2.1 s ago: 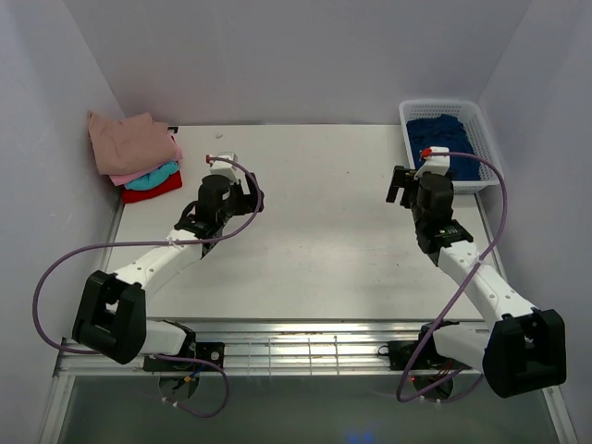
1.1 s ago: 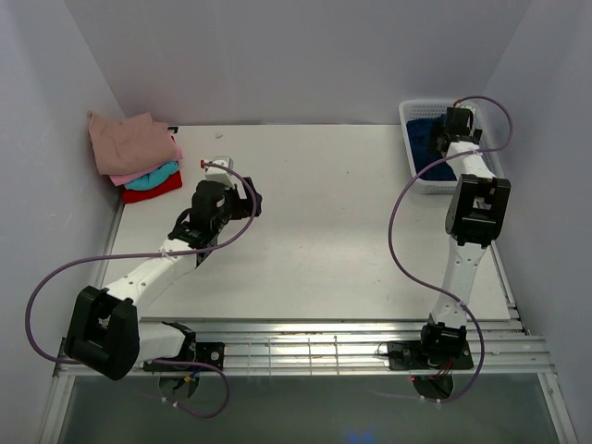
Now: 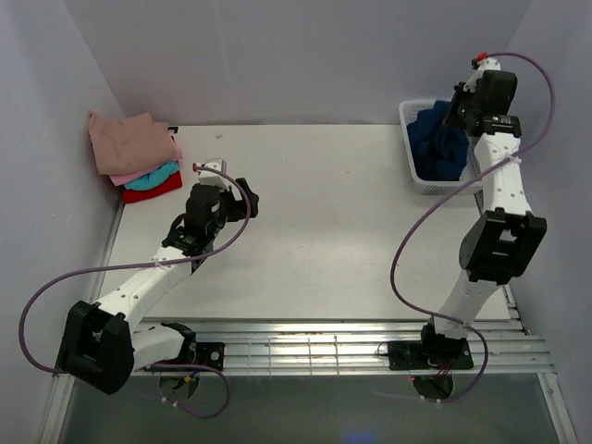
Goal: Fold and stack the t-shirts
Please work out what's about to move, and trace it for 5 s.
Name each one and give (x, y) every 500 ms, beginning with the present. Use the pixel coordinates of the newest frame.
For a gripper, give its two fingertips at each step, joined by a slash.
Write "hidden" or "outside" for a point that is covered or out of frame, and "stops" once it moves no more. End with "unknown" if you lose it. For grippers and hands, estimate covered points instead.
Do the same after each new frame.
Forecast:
navy blue printed t-shirt: (438, 143) (378, 150) (320, 181) (301, 227) (317, 259) (317, 260) (317, 260) (314, 258) (299, 249) (295, 250) (295, 254)
white plastic basket: (450, 146) (450, 146) (440, 151) stops
robot's left gripper: (229, 198)/(256, 196) (226, 196)/(254, 193) (219, 199)/(247, 195) (217, 200)/(245, 195) (225, 232)/(250, 225) (220, 263)/(242, 254) (236, 266)/(248, 260) (242, 240)/(242, 240) (225, 192)/(225, 192) (218, 197)/(218, 197) (202, 238)/(223, 227)
robot's right gripper: (443, 116)/(443, 116) (333, 102)/(333, 102) (305, 101)/(305, 101) (361, 173)/(361, 173) (398, 206)/(421, 211) (394, 218)/(417, 223) (395, 217)/(417, 222) (395, 219)/(417, 224) (392, 226)/(413, 230) (384, 233)/(404, 237) (383, 232)/(403, 235)

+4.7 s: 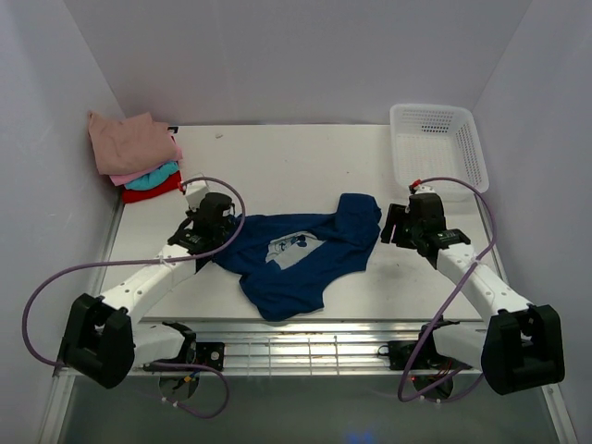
navy blue printed t-shirt: (295, 254) (295, 254) (295, 254) (295, 254) (295, 254) (295, 254) (295, 254) (296, 254) (300, 226) (302, 190) (346, 198)
robot's left gripper: (214, 217)/(219, 215) (203, 248)/(223, 236) (210, 256)/(224, 249) (206, 255)/(222, 246) (208, 259)/(222, 252) (212, 254)/(224, 248) (212, 253)/(223, 248) (209, 252)/(222, 246) (217, 241)/(217, 241) (188, 146)/(188, 146) (173, 182)/(173, 182)
robot's right gripper: (383, 234)/(403, 238) (382, 234)/(402, 237) (381, 234)/(401, 237) (380, 235)/(400, 239) (375, 234)/(395, 237) (367, 205)/(386, 208) (363, 208)/(363, 208) (368, 191)/(368, 191) (376, 187)/(376, 187) (402, 117)/(402, 117) (462, 126)/(462, 126)

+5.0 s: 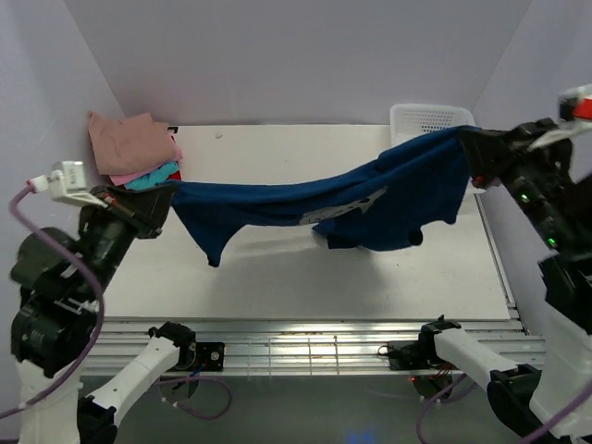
navy blue printed t-shirt: (347, 198) (328, 275) (312, 280) (304, 267) (304, 266) (304, 266) (304, 266) (304, 266) (304, 266) (304, 264) (303, 254)
robot's left gripper: (173, 182)/(173, 182) (162, 204)/(162, 204) (220, 208)/(220, 208) (206, 208)/(232, 193) (271, 215)/(287, 211) (265, 218)/(288, 214) (247, 229)/(271, 224) (238, 236)/(263, 230) (235, 239)/(259, 232) (229, 235)/(253, 228) (230, 218)/(252, 209)
robot's right gripper: (462, 126)/(462, 126) (483, 152)/(483, 152) (375, 152)/(375, 152) (371, 180)/(392, 179) (363, 169)/(363, 169) (336, 181)/(336, 181) (324, 171)/(324, 171) (328, 172)/(328, 172) (339, 162)/(339, 162) (344, 171)/(344, 171) (335, 167)/(335, 167)

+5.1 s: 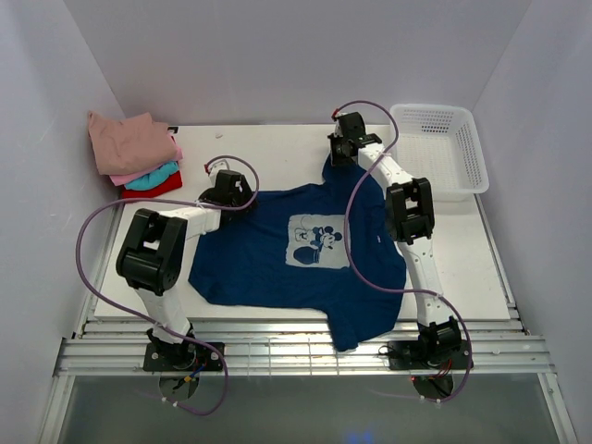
robot's left gripper: (231, 212)/(252, 203) (227, 201)/(247, 191) (217, 203)/(238, 190) (208, 180)/(225, 171) (201, 193)/(218, 186) (202, 195)/(218, 188) (205, 190)/(214, 186) (205, 182)/(212, 179) (205, 182)/(211, 179) (205, 182)/(211, 179) (208, 185)/(208, 185)
robot's right gripper: (333, 164)/(333, 164) (333, 154)/(333, 154) (337, 139)/(342, 139) (355, 157)/(358, 157) (355, 182)/(358, 182) (354, 192)/(356, 192) (357, 173)/(361, 173) (366, 151)/(372, 151) (362, 141)/(369, 143) (354, 150)/(360, 153) (354, 152)/(354, 152)

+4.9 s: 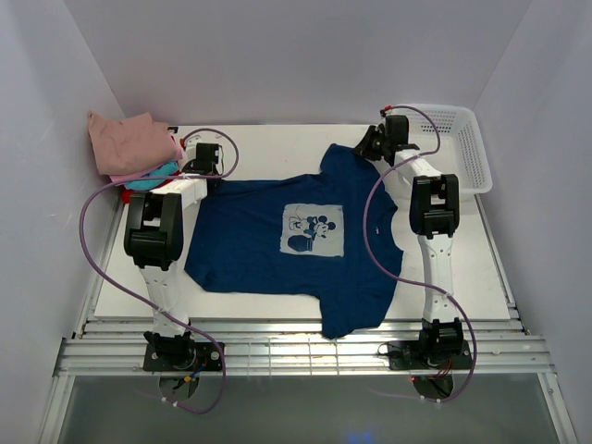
robot's left gripper: (207, 184)/(209, 184) (209, 189)/(209, 189) (204, 192)/(210, 189) (202, 196)/(211, 191) (208, 187)/(208, 187) (207, 174)/(207, 174) (208, 176)/(209, 175) (211, 177)/(213, 176) (210, 175)/(215, 172) (205, 179)/(216, 173) (206, 187)/(217, 182)

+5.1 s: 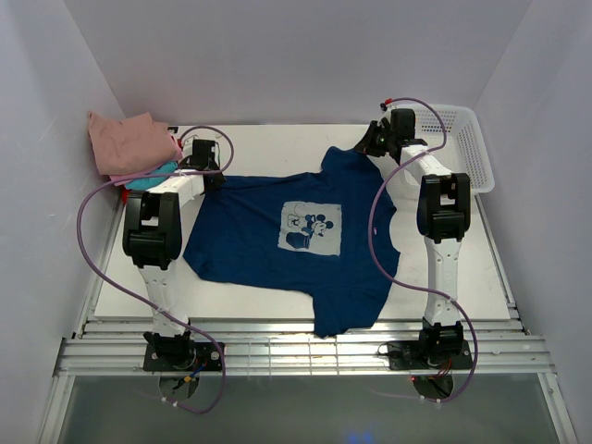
navy blue printed t-shirt: (298, 235) (298, 235) (298, 235) (298, 234) (297, 244) (296, 251) (296, 253) (296, 253) (296, 252) (297, 245) (294, 229)
robot's left gripper: (206, 188)/(217, 182) (211, 185)/(213, 183) (209, 184)/(209, 184) (197, 162)/(197, 162) (197, 189)/(197, 189) (197, 200)/(197, 200) (187, 215)/(199, 206) (196, 178)/(196, 178) (213, 193)/(213, 193) (210, 192)/(210, 192) (200, 192)/(200, 192)
robot's right gripper: (355, 149)/(355, 149) (355, 149)/(355, 149) (355, 153)/(355, 153) (361, 141)/(361, 141) (367, 170)/(367, 170) (370, 203)/(370, 203) (371, 225)/(372, 225) (381, 217)/(381, 217) (372, 217)/(372, 217) (368, 198)/(368, 198) (365, 178)/(365, 178)

